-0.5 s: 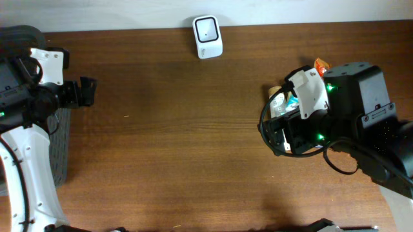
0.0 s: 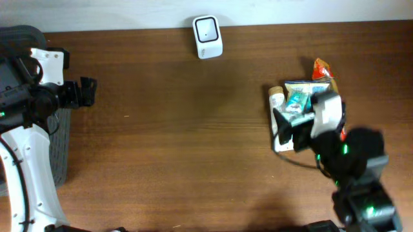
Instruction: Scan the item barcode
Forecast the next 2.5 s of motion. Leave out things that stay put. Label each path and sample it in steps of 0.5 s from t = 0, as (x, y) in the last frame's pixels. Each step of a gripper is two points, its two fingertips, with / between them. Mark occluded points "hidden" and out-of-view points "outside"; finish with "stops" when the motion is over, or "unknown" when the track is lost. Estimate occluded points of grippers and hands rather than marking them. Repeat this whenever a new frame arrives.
left gripper: (96, 80)/(93, 105) (96, 80)/(93, 105) (97, 84)/(100, 107) (105, 108)/(134, 124) (112, 138)/(152, 148) (113, 140)/(152, 150)
right gripper: (274, 108)/(314, 97) (271, 131)/(308, 118) (268, 149)/(304, 135) stops

